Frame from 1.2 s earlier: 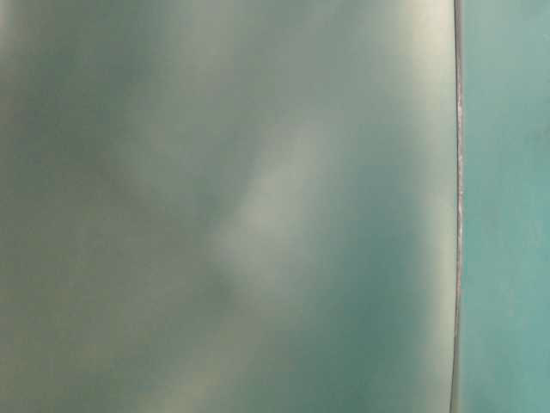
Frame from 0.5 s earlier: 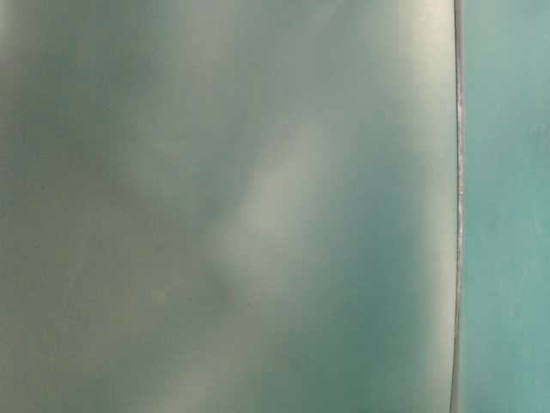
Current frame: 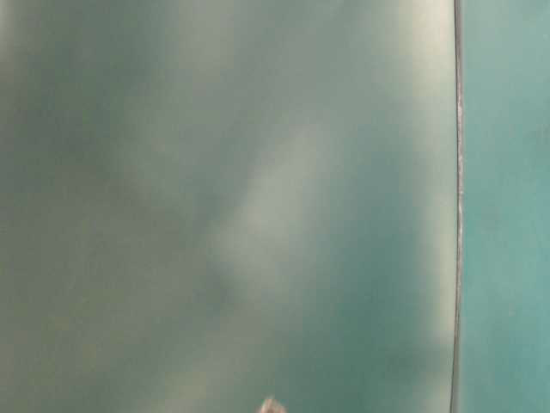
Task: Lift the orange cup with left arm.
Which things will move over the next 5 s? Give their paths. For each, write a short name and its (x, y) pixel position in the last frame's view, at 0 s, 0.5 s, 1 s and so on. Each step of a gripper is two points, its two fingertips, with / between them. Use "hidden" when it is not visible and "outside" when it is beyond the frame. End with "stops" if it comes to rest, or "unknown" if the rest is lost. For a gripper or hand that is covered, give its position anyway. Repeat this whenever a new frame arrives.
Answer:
robot's left gripper: (249, 411)/outside (295, 273)/(295, 279) (341, 166)/(351, 147) (411, 63)/(435, 18) (444, 8)/outside outside outside outside outside outside outside

